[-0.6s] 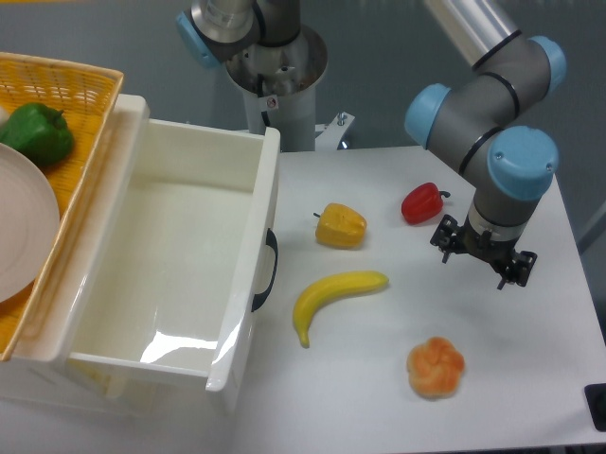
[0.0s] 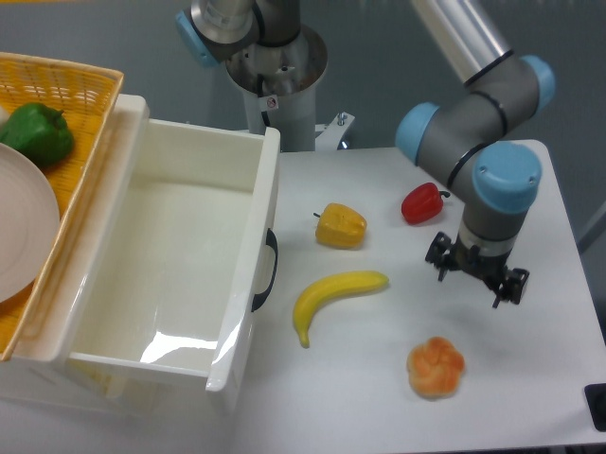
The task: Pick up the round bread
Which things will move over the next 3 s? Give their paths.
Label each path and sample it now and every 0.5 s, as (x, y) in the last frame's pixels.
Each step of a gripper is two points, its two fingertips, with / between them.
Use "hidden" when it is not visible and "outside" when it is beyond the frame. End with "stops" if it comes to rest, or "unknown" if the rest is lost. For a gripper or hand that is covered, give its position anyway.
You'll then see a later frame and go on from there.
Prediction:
round knotted bread roll: (436, 367) (436, 367) (436, 367) (438, 362) (444, 350) (450, 338) (454, 331)
gripper: (497, 296)/(446, 271) (484, 330)/(432, 312) (473, 352)/(423, 334) (446, 347)/(442, 345) (450, 342)/(450, 342) (461, 328)/(461, 328) (468, 287)/(468, 287)

